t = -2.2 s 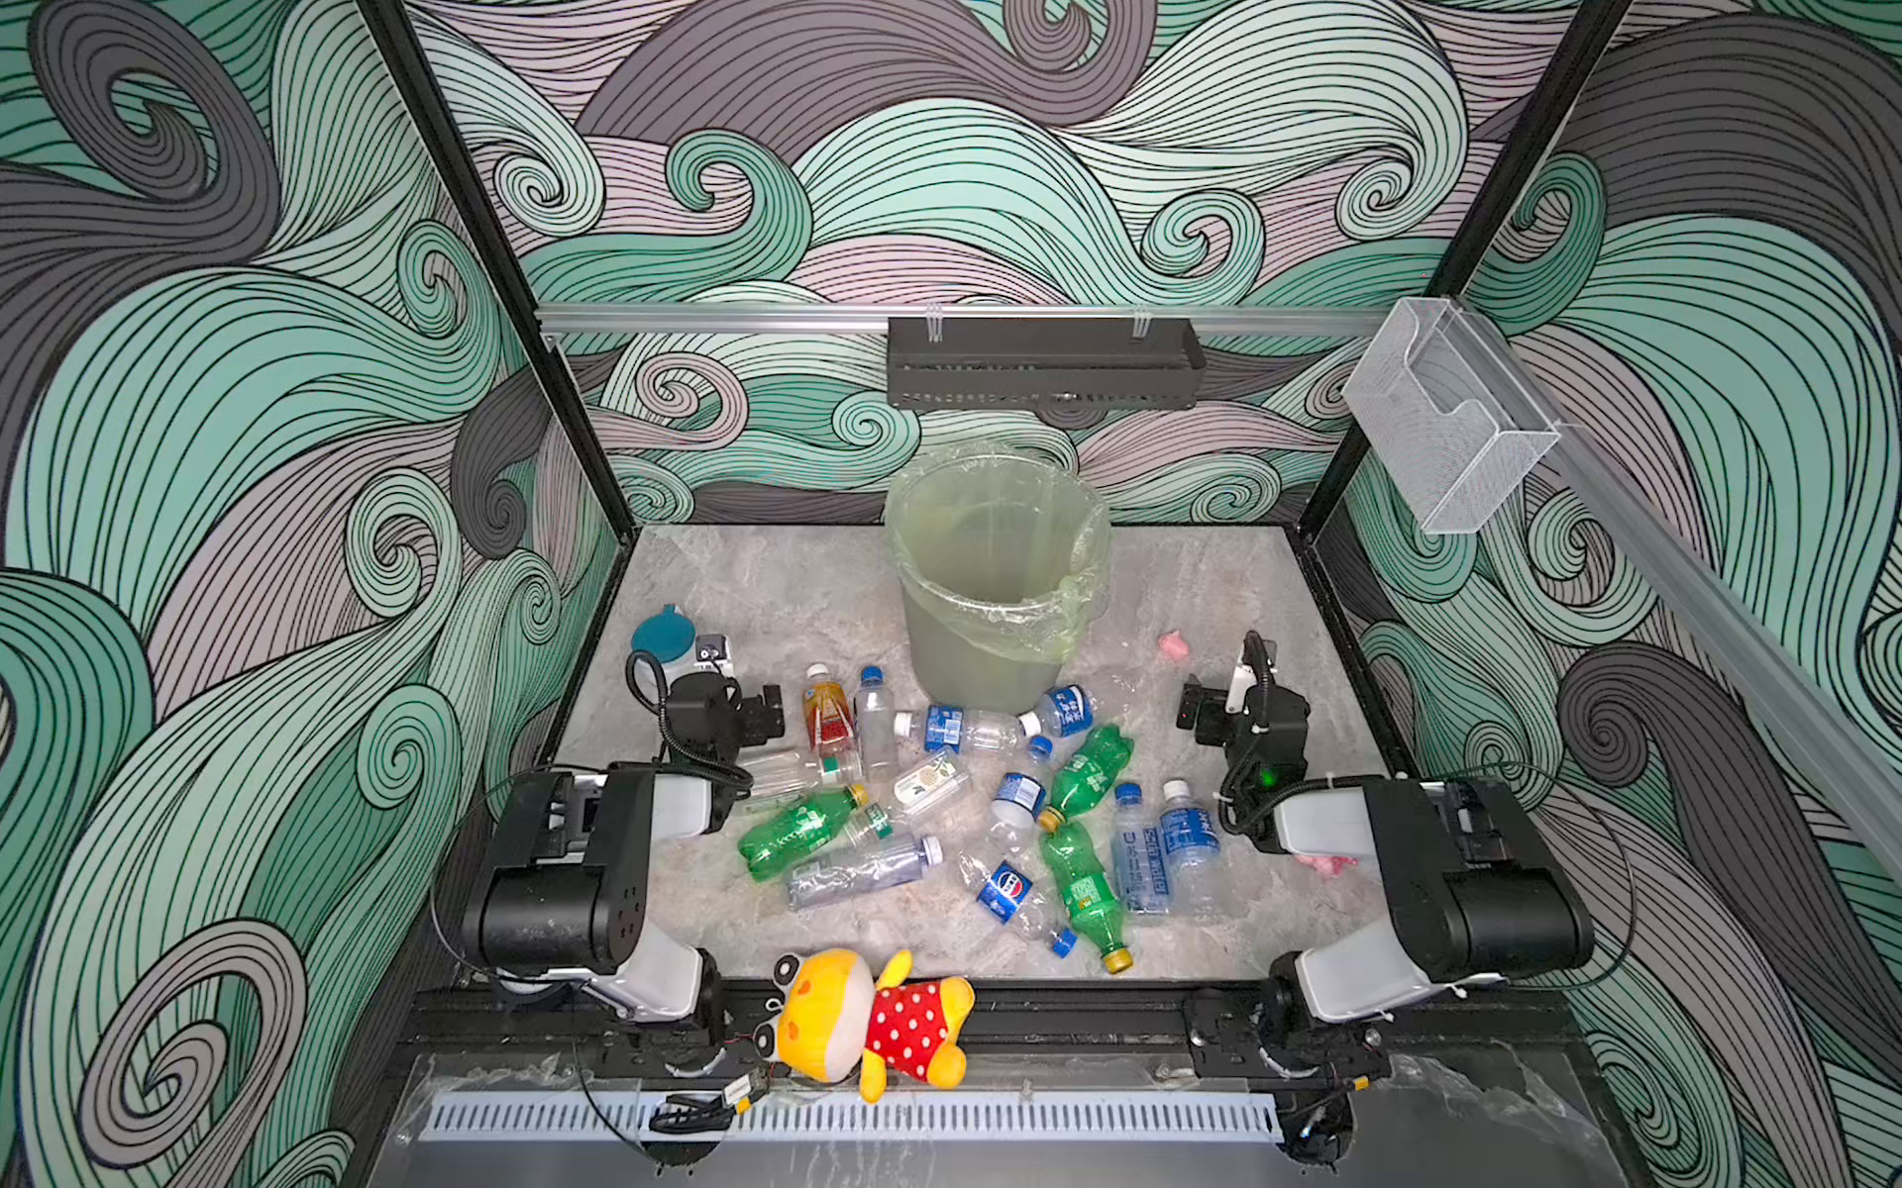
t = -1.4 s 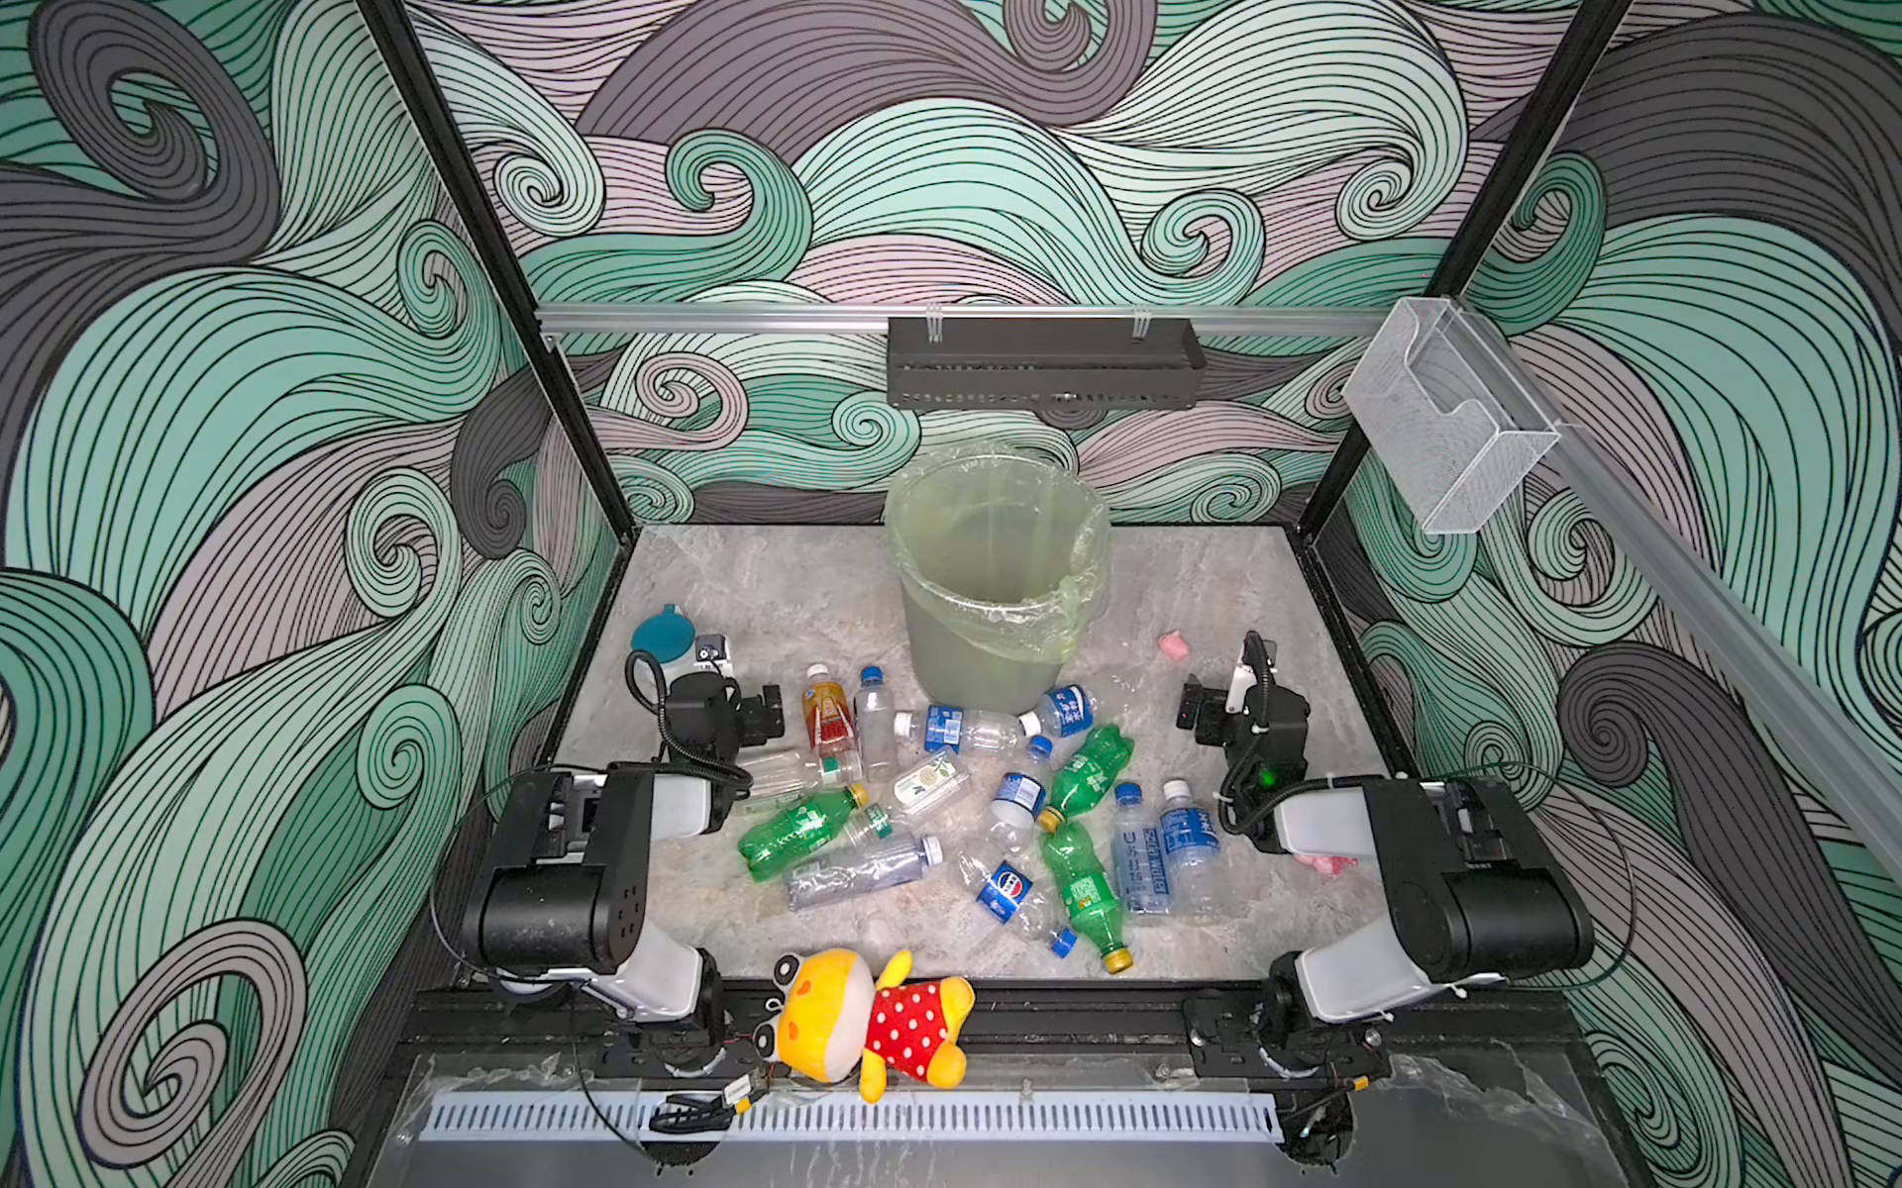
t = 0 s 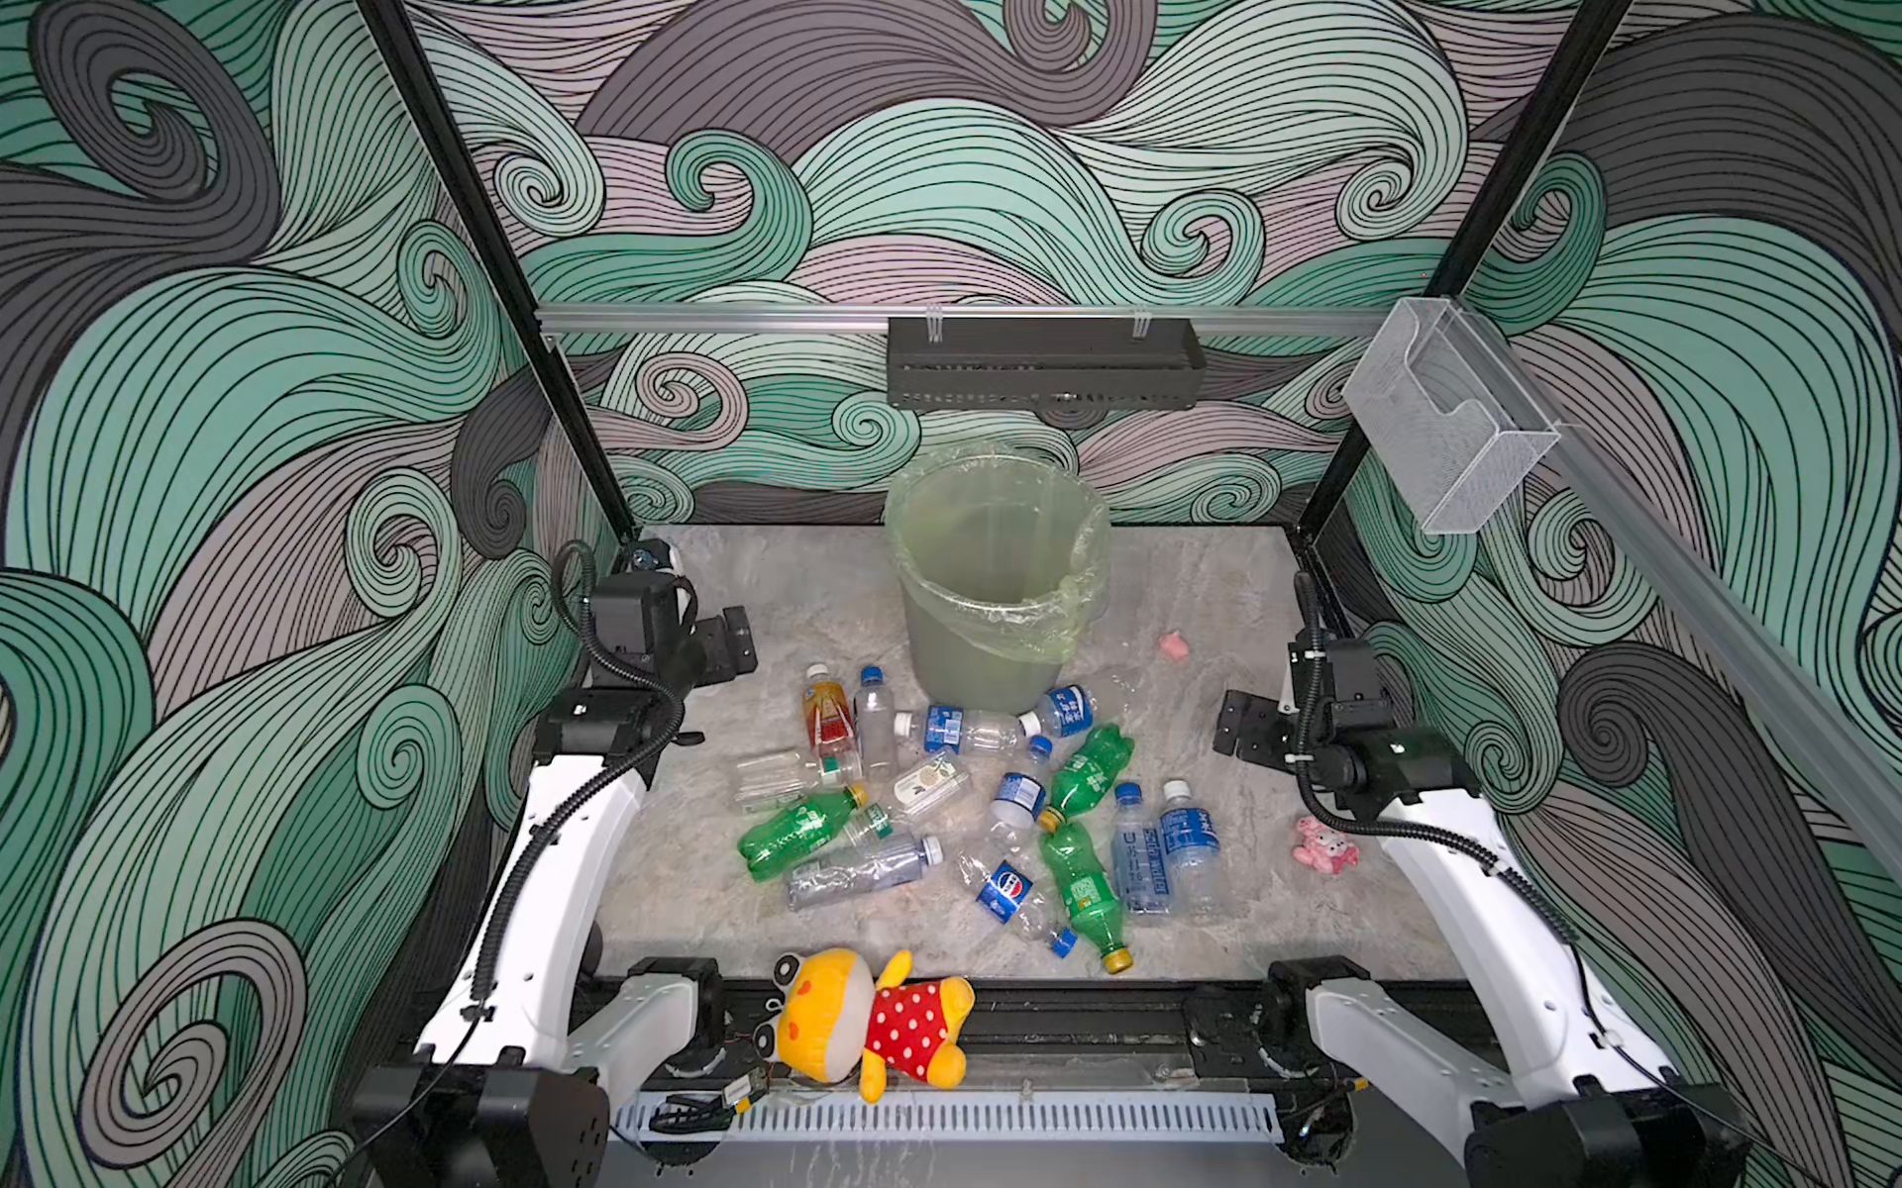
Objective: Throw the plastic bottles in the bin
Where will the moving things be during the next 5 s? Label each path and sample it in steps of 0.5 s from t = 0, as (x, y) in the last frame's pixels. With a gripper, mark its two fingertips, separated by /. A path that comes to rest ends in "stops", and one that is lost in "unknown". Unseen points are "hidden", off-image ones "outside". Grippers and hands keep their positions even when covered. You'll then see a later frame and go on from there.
clear bottle with white cap and blue label: (1192, 849) (1192, 849) (1192, 849) (1192, 848) (1193, 843) (1213, 801) (1225, 736) (1216, 695) (1075, 634) hidden hidden
left gripper: (755, 665)/(743, 612) (760, 712)/(752, 655) (763, 749)/(757, 689) (762, 763)/(756, 701) (767, 762)/(759, 701) (772, 758)/(763, 697) (775, 759)/(766, 697) stops
right gripper: (1216, 748)/(1227, 692) (1194, 793)/(1210, 740) (1177, 828)/(1194, 777) (1171, 837)/(1186, 787) (1172, 833)/(1187, 787) (1184, 800)/(1199, 755) (1203, 760)/(1196, 714) (1214, 742)/(1180, 683) (1126, 622)/(1090, 569) (1108, 601)/(1071, 547) (1144, 706)/(1118, 653)

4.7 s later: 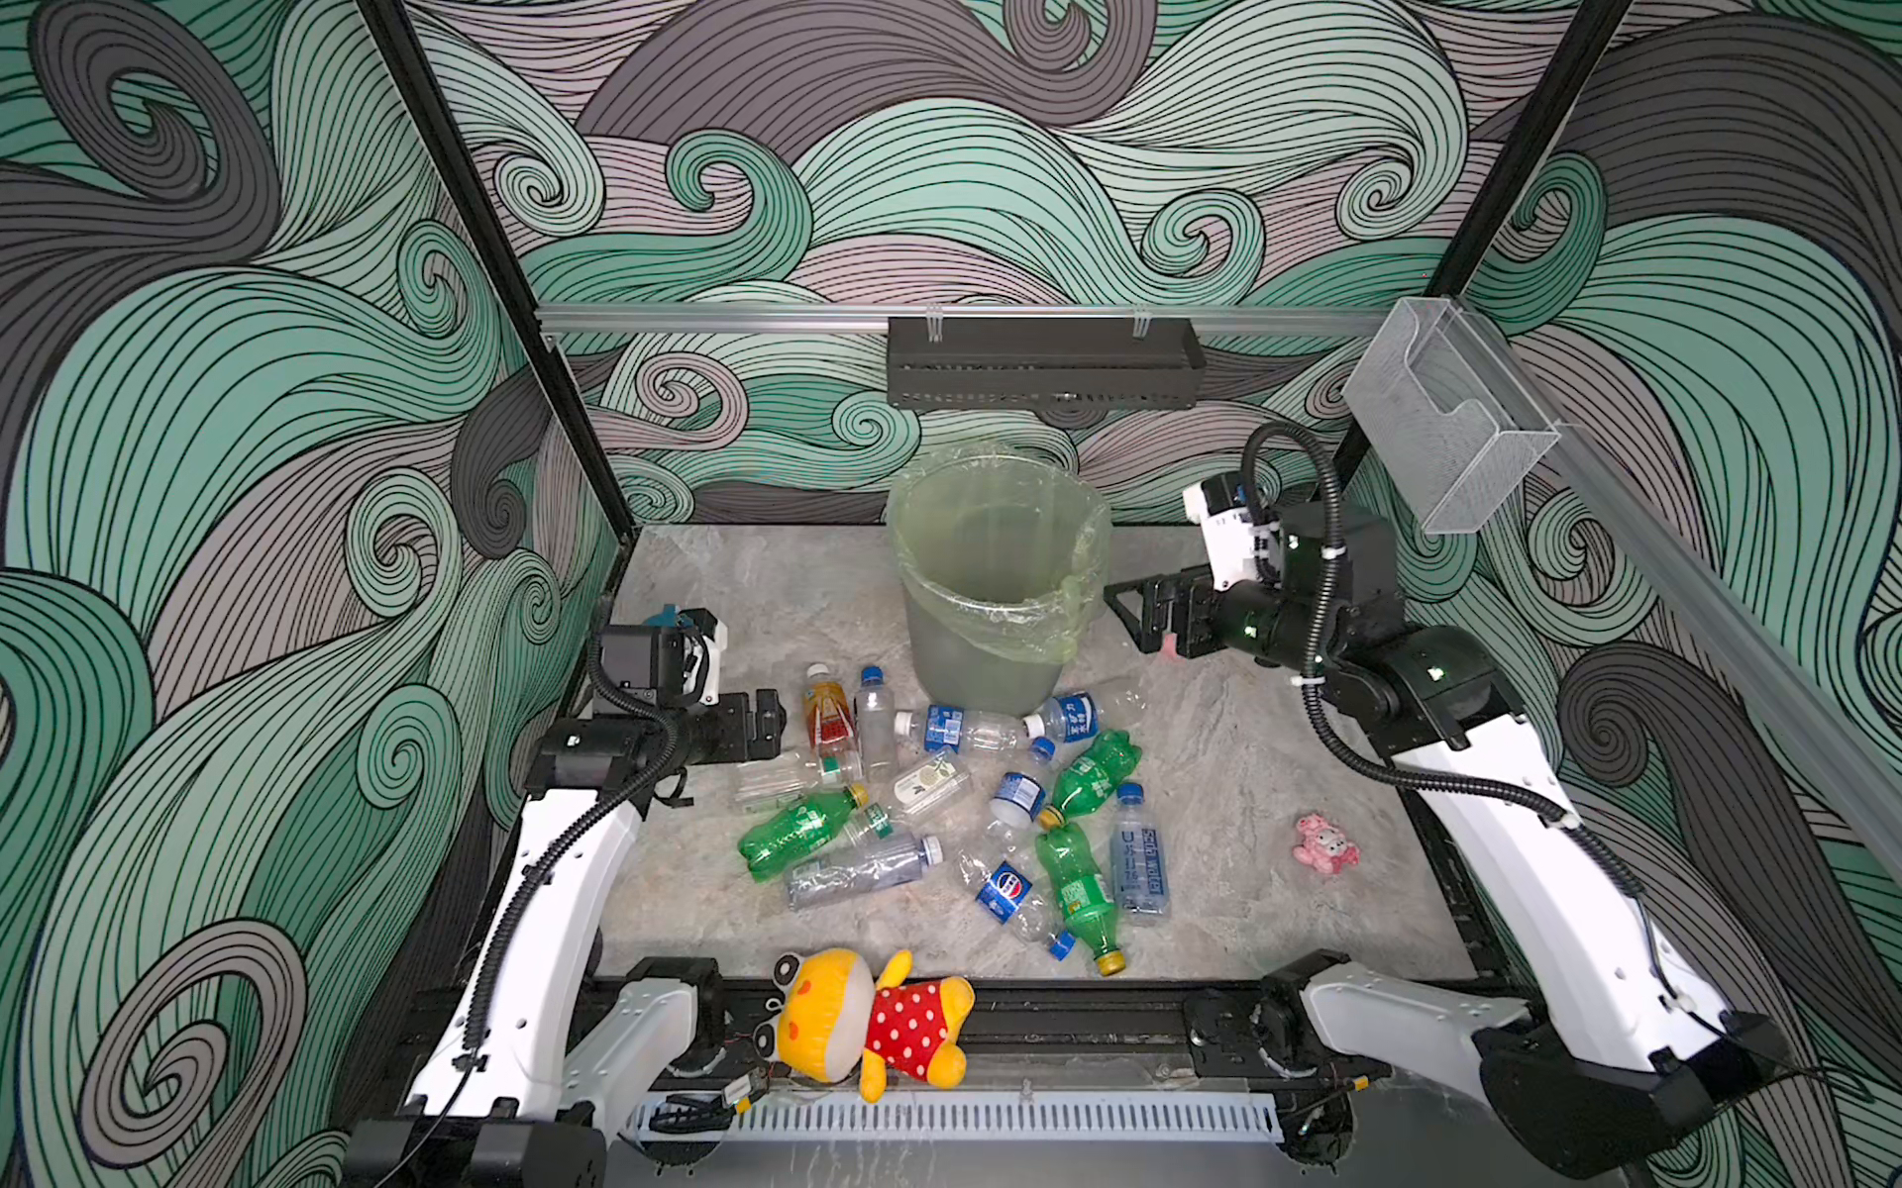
clear water bottle with blue cap: (1138, 852) (1138, 852) (1138, 852) (1138, 852) (1139, 852) (1144, 843) (1157, 797) (1172, 753) (1139, 596) (1039, 606) hidden
right gripper: (1144, 650)/(1106, 591) (1144, 742)/(1126, 695) (1136, 798)/(1129, 746) (1120, 839)/(1124, 786) (1115, 854)/(1123, 801) (1125, 850)/(1128, 800) (1147, 823)/(1135, 773) (1175, 797)/(1146, 744) (1148, 653)/(1110, 594) (1110, 594)/(1071, 539) (1143, 688)/(1111, 632)

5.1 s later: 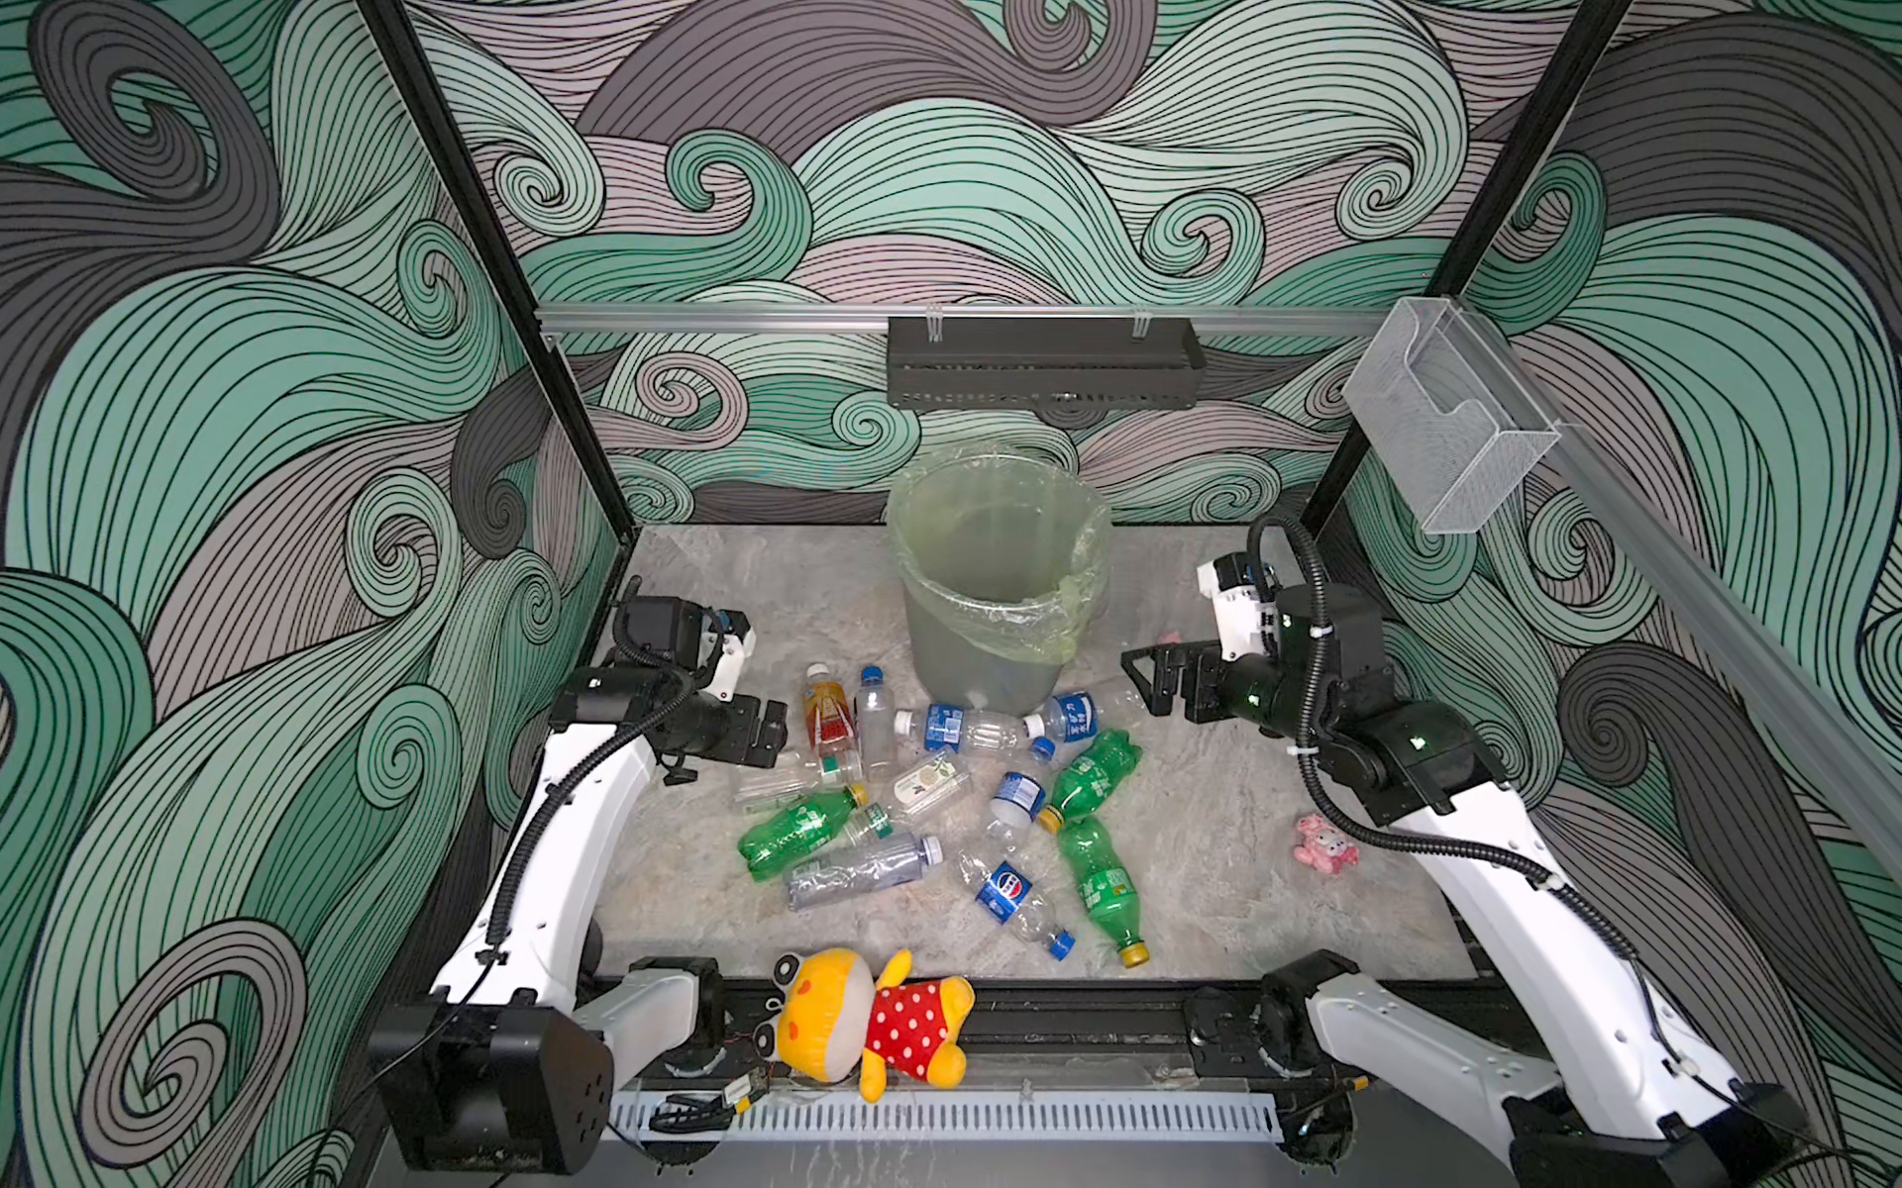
clear bottle with green neck band: (788, 775) (788, 775) (788, 775) (787, 773) (784, 763) (781, 744) (779, 709) (795, 634) (970, 580) hidden hidden
left gripper: (773, 766)/(788, 704) (776, 787)/(799, 731) (788, 802)/(814, 754) (794, 798)/(813, 757) (795, 791)/(807, 754) (789, 776)/(797, 738) (780, 752)/(786, 713) (798, 695)/(804, 657) (928, 598)/(955, 550) (872, 671)/(898, 602) (824, 749)/(838, 678)
right gripper: (1153, 713)/(1123, 656) (1168, 754)/(1144, 701) (1168, 766)/(1147, 713) (1172, 776)/(1154, 722) (1177, 778)/(1156, 724) (1177, 775)/(1156, 722) (1174, 772)/(1153, 722) (1174, 772)/(1153, 719) (1174, 770)/(1153, 714) (1164, 781)/(1141, 729) (1169, 794)/(1143, 745)

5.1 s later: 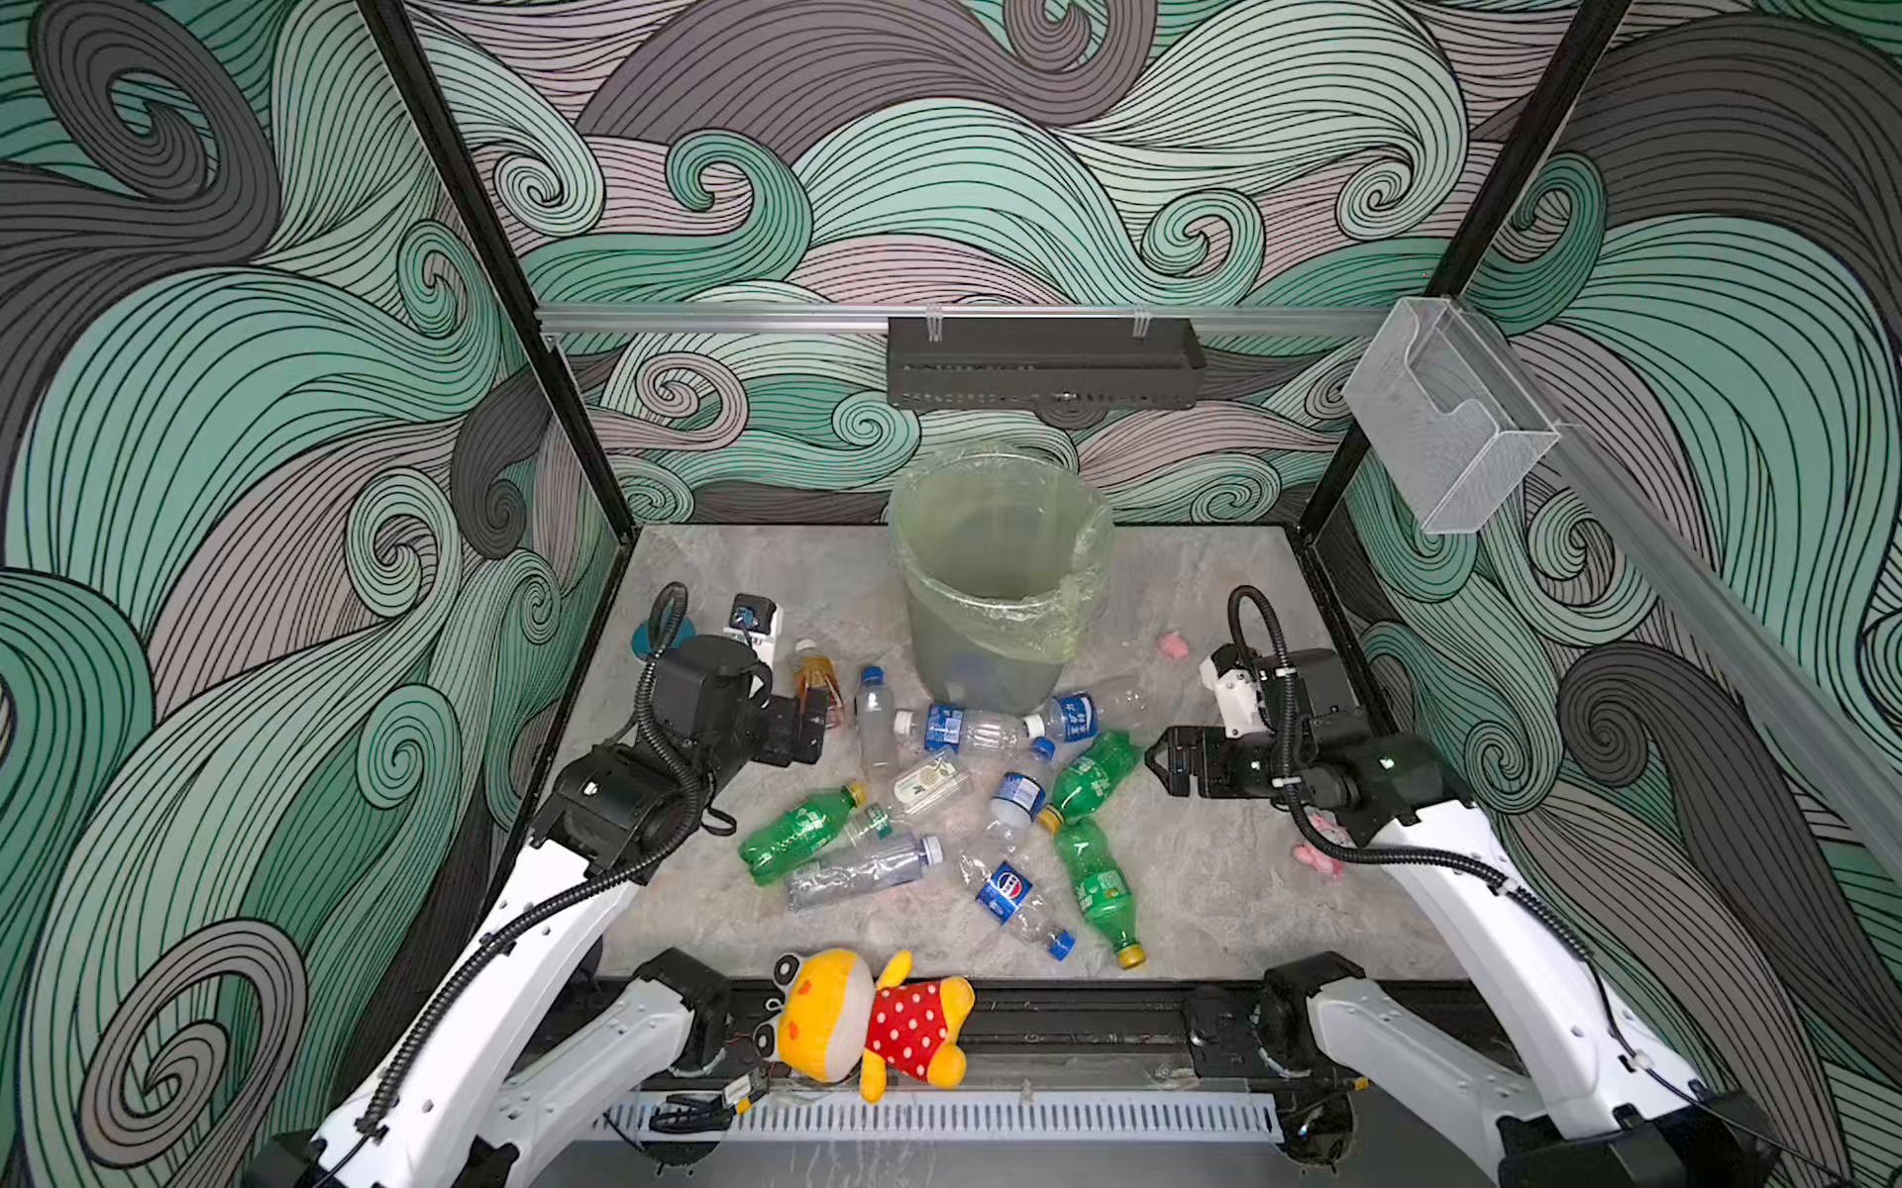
green bottle with yellow cap: (1100, 888) (1100, 888) (1100, 888) (1100, 888) (1106, 888) (1126, 882) (1168, 802) (1144, 594) (993, 584) stops
left gripper: (817, 763)/(829, 692) (808, 778)/(820, 713) (808, 775)/(817, 713) (805, 781)/(817, 716) (802, 784)/(814, 716) (805, 784)/(817, 716) (805, 781)/(820, 716) (805, 784)/(823, 716) (802, 810)/(825, 742) (802, 819)/(832, 757) (802, 833)/(838, 776)
right gripper: (1171, 796)/(1144, 748) (1144, 823)/(1114, 778) (1112, 841)/(1088, 802) (1085, 876)/(1070, 832) (1082, 888)/(1073, 841) (1103, 882)/(1094, 835) (1153, 820)/(1132, 772) (1144, 624)/(1112, 570) (1052, 582)/(1025, 536) (1124, 686)/(1100, 630) (1157, 746)/(1134, 688)

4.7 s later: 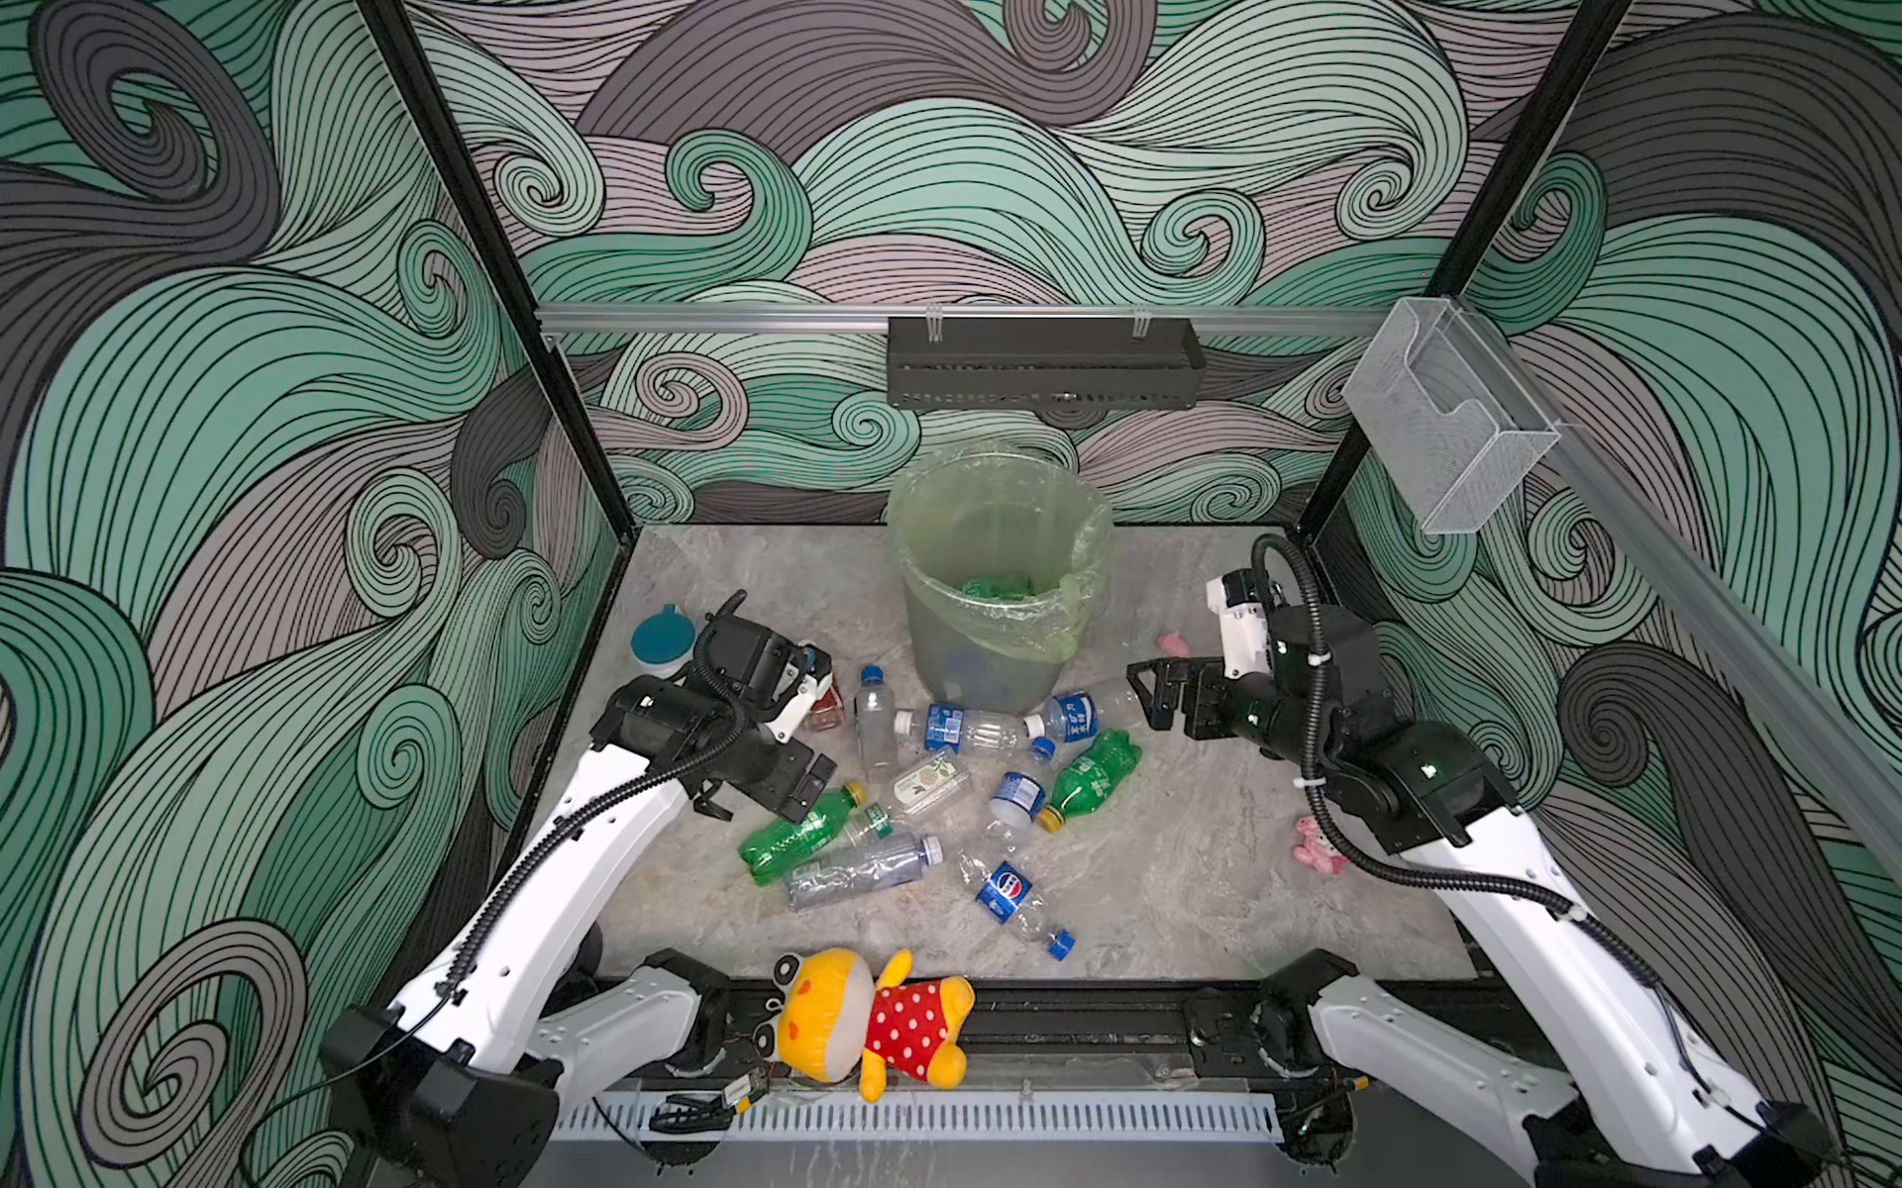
green bottle with yellow cap: (799, 835) (799, 835) (799, 835) (799, 834) (797, 830) (789, 807) (778, 745) (829, 546) (996, 576) stops
left gripper: (802, 823)/(835, 763) (802, 839)/(840, 784) (808, 842)/(841, 791) (815, 841)/(838, 794) (820, 841)/(825, 799) (813, 822)/(816, 780) (788, 786)/(793, 740) (835, 606)/(850, 552) (906, 621)/(936, 552) (820, 734)/(835, 656) (804, 773)/(815, 699)
right gripper: (1153, 728)/(1129, 668) (1160, 758)/(1136, 701) (1166, 775)/(1142, 717) (1172, 785)/(1149, 725) (1177, 787)/(1156, 728) (1177, 785)/(1156, 725) (1172, 779)/(1151, 722) (1168, 772)/(1147, 716) (1159, 775)/(1135, 722) (1141, 769)/(1126, 725) (1113, 779)/(1110, 734)

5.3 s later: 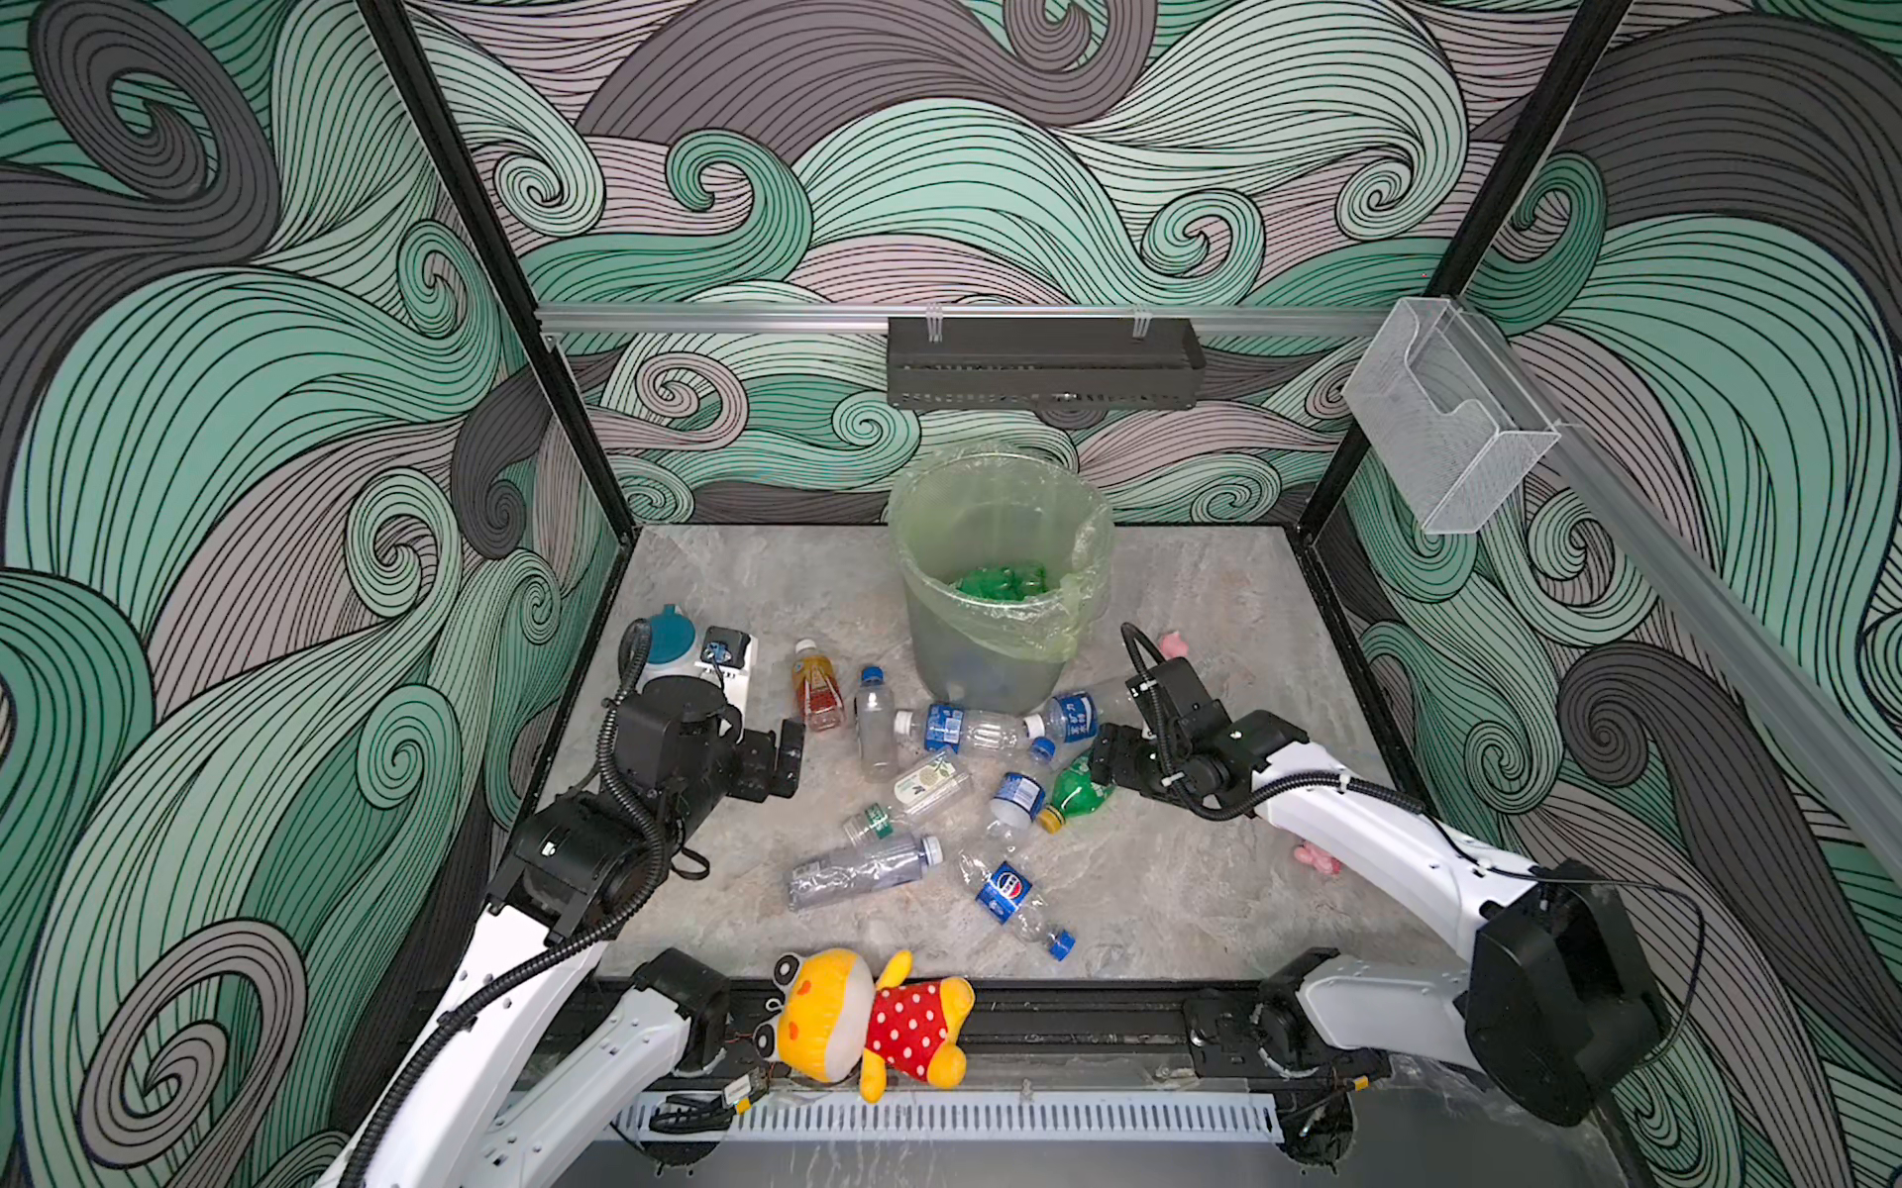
green bottle with yellow cap: (1091, 778) (1097, 784) (1112, 793) (1149, 770) (1159, 659) (1082, 538) (1014, 582) stops
left gripper: (794, 796)/(802, 725) (799, 796)/(808, 725) (797, 802)/(808, 731) (804, 796)/(817, 728) (807, 798)/(822, 730) (813, 813)/(833, 745) (820, 840)/(852, 777) (829, 856)/(869, 804) (839, 873)/(885, 832) (860, 890)/(905, 861) (874, 901)/(909, 870)
right gripper: (1097, 784)/(1100, 740) (1085, 778)/(1100, 737) (1085, 790)/(1100, 745) (1126, 783)/(1124, 734) (1144, 688)/(1121, 635) (1109, 570)/(1077, 514) (1141, 664)/(1105, 602) (1165, 746)/(1135, 684) (1170, 778)/(1145, 715) (1171, 789)/(1150, 726) (1173, 790)/(1155, 730)

